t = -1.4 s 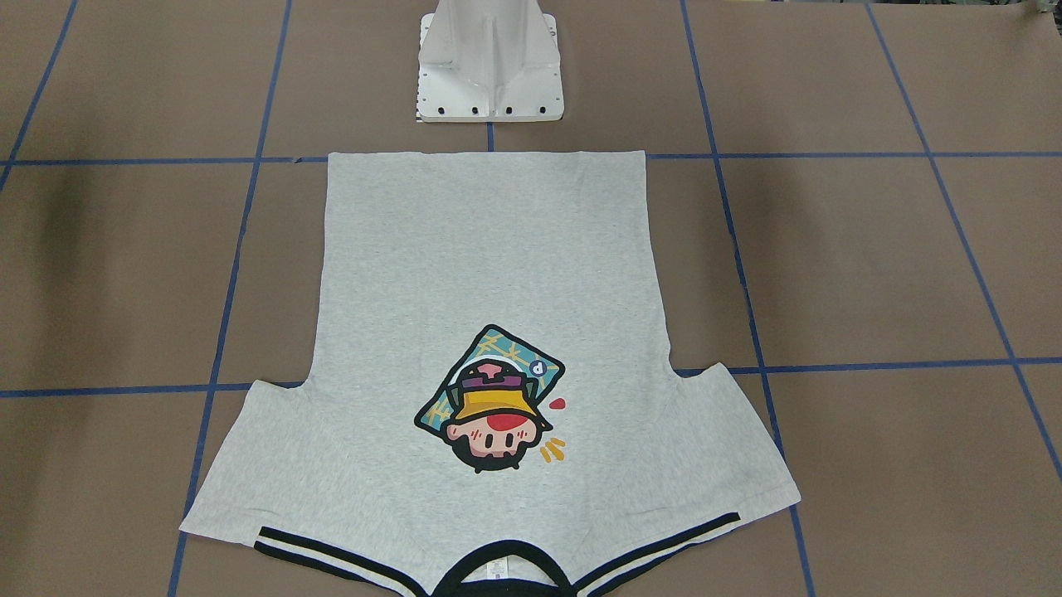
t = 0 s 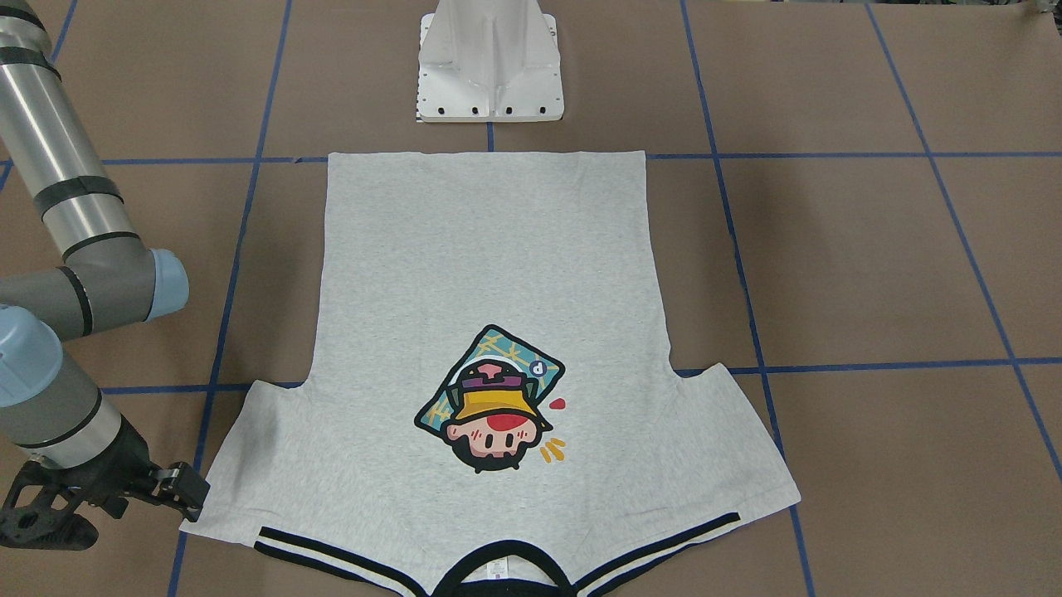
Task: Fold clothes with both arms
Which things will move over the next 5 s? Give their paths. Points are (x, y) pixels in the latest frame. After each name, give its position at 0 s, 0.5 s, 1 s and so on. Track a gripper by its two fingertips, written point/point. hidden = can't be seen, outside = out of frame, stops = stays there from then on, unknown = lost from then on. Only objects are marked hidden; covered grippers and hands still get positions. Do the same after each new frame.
robot's right gripper: (196, 515)/(126, 512) (208, 533)/(145, 525) (212, 543)/(166, 535) (201, 543)/(191, 541) (238, 506)/(238, 506) (339, 485)/(339, 485) (383, 514)/(383, 514) (374, 524)/(374, 524) (362, 533)/(362, 533) (347, 539)/(347, 539) (341, 565)/(308, 551)

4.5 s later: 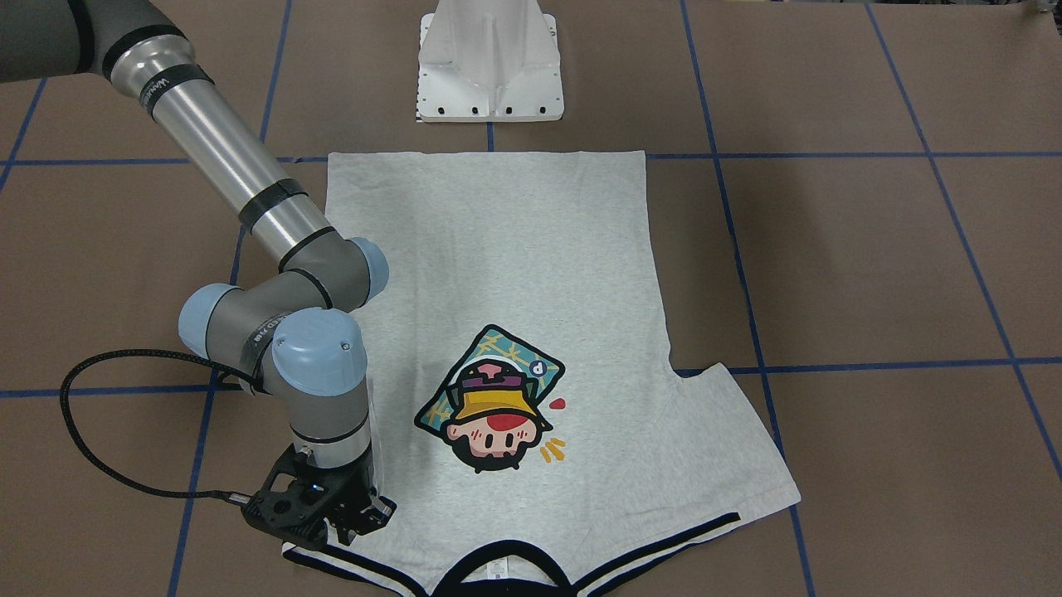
robot's left gripper: outside outside (1039, 304)/(976, 295) (862, 315)/(808, 314) (821, 391)/(768, 388) (830, 471)/(780, 471) (810, 495)/(777, 495) (804, 496)/(775, 496) (790, 497)/(774, 497) (773, 499)/(772, 499) (750, 487)/(750, 487)
robot's right gripper: (348, 539)/(348, 539) (342, 562)/(314, 550) (298, 542)/(234, 518) (192, 424)/(134, 409) (103, 359)/(50, 352) (86, 347)/(32, 340) stops

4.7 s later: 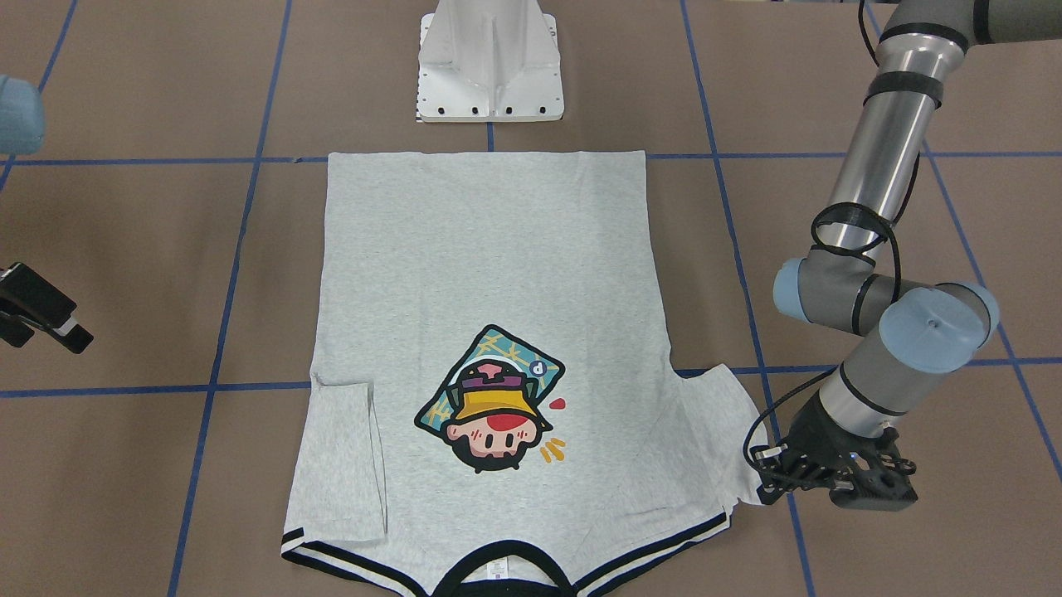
robot's left gripper: (763, 498)/(762, 498) (725, 475)/(725, 475) (638, 469)/(638, 469) (613, 495)/(613, 495) (613, 510)/(613, 510) (621, 497)/(589, 501) (622, 420)/(582, 417) (644, 300)/(606, 291) (673, 222)/(636, 210) (681, 213)/(643, 201) (682, 216)/(643, 203)
robot's right gripper: (84, 346)/(29, 342) (86, 347)/(31, 343) (84, 346)/(29, 342) (83, 346)/(28, 341) (85, 347)/(30, 341) (89, 349)/(34, 343) (110, 318)/(61, 310) (183, 255)/(139, 244) (265, 204)/(229, 187) (313, 165)/(279, 144) (327, 158)/(299, 135)

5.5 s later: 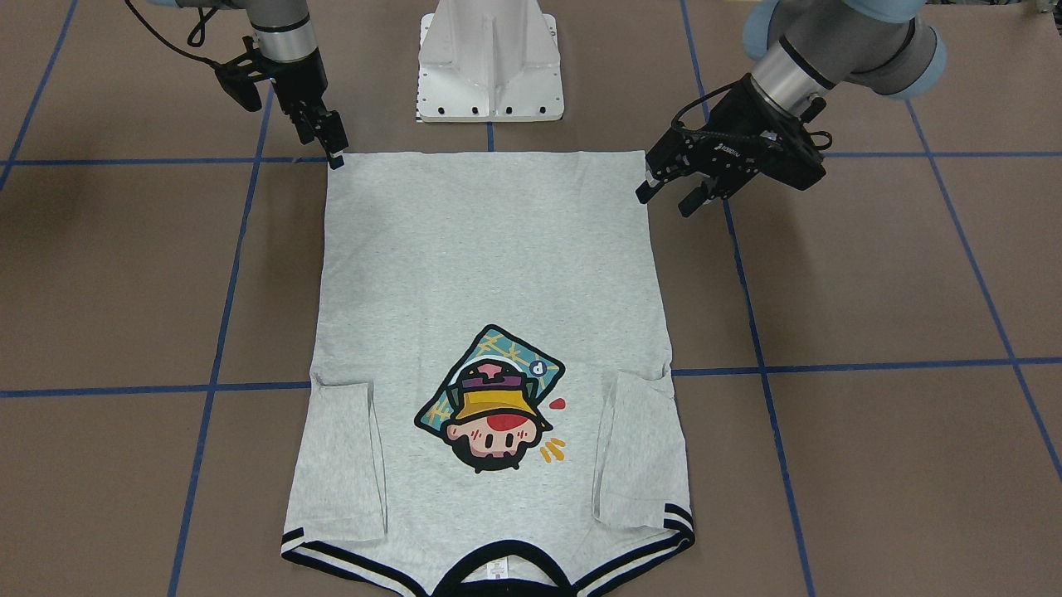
robot's left gripper: (679, 215)/(640, 201) (679, 213)/(639, 199) (679, 212)/(638, 198) (679, 212)/(637, 198) (678, 213)/(637, 198) (650, 194)/(612, 186) (646, 172)/(608, 173) (656, 162)/(617, 172) (653, 164)/(616, 177) (647, 159)/(616, 170) (644, 148)/(613, 160)
robot's right gripper: (338, 168)/(310, 145) (352, 172)/(324, 149) (353, 170)/(325, 147) (347, 170)/(327, 152) (335, 160)/(334, 159) (336, 149)/(335, 149) (341, 146)/(340, 145) (344, 146)/(343, 145) (351, 144)/(350, 143) (346, 148)/(345, 147) (342, 151)/(341, 150)

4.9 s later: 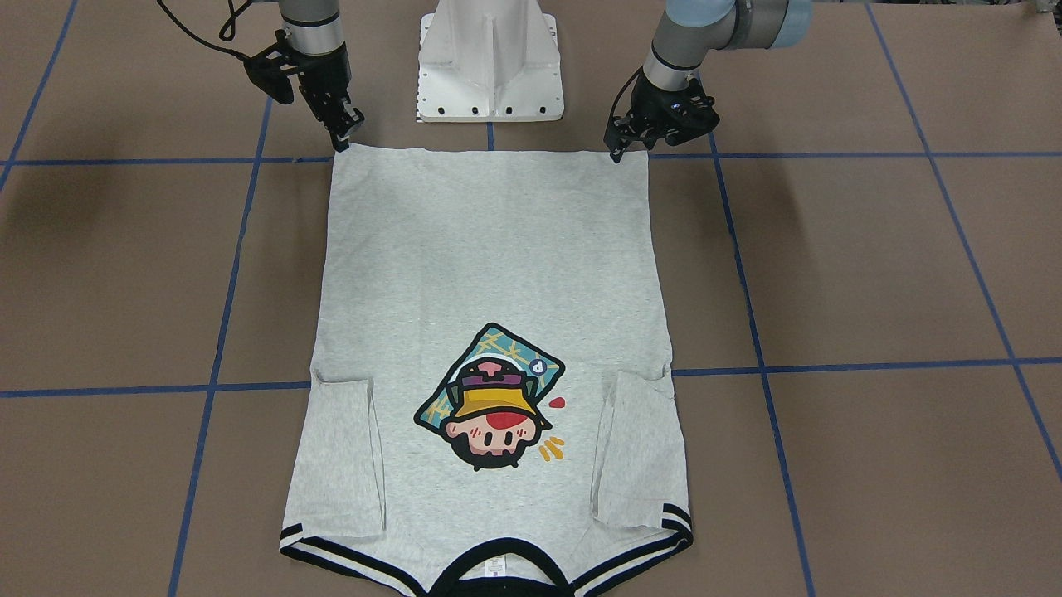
grey printed T-shirt: (489, 380) (489, 380) (489, 378) (489, 372) (488, 367) (487, 358) (487, 344) (487, 354) (488, 376) (490, 395) (492, 404)
robot's left gripper: (644, 150)/(613, 162) (646, 148)/(618, 159) (648, 150)/(627, 159) (636, 153)/(635, 153) (620, 128)/(619, 128) (604, 98)/(604, 98) (601, 89)/(600, 90) (617, 128)/(616, 128) (640, 234)/(638, 234) (673, 314)/(672, 314) (687, 386)/(687, 386)
robot's right gripper: (342, 151)/(341, 150) (341, 151)/(340, 150) (340, 153)/(339, 152) (340, 154)/(339, 153) (337, 151)/(336, 150) (331, 127)/(330, 127) (323, 113)/(322, 113) (314, 142)/(313, 141) (323, 225)/(321, 225) (296, 319)/(295, 318) (299, 398)/(297, 397)

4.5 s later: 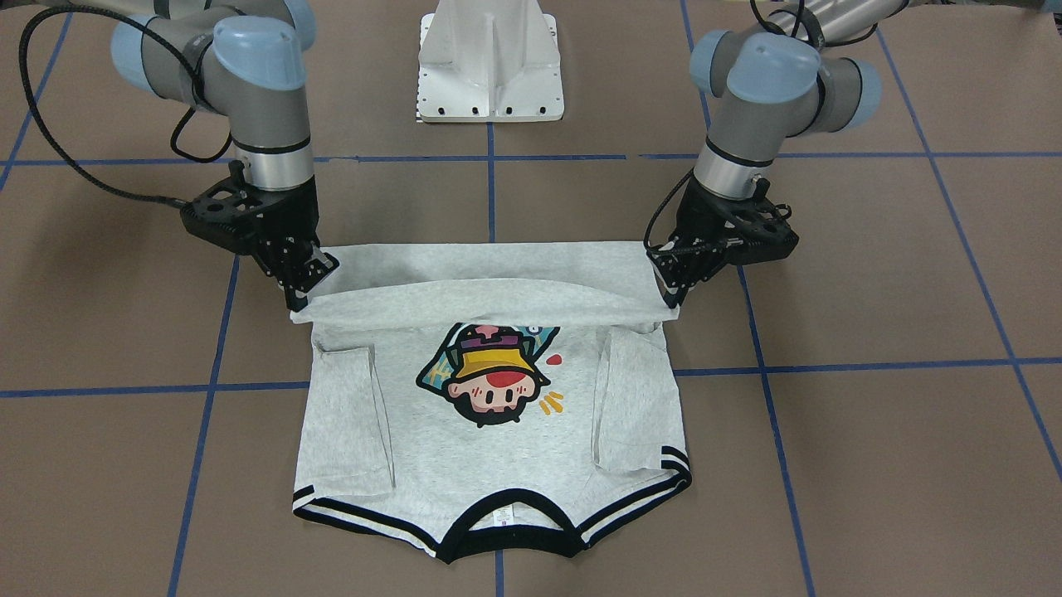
robot's left gripper: (671, 307)/(670, 307) (685, 380)/(684, 380) (702, 418)/(701, 419) (707, 430)/(705, 431) (705, 440)/(697, 442) (724, 448)/(705, 452) (734, 448)/(707, 454) stops
robot's right gripper: (299, 310)/(298, 309) (298, 391)/(296, 390) (291, 440)/(289, 439) (286, 455)/(284, 454) (287, 456)/(285, 455) (293, 462)/(279, 455) (321, 389)/(290, 374) (338, 338)/(301, 312) (343, 327)/(309, 299) (341, 321)/(309, 295) (328, 313)/(317, 303)

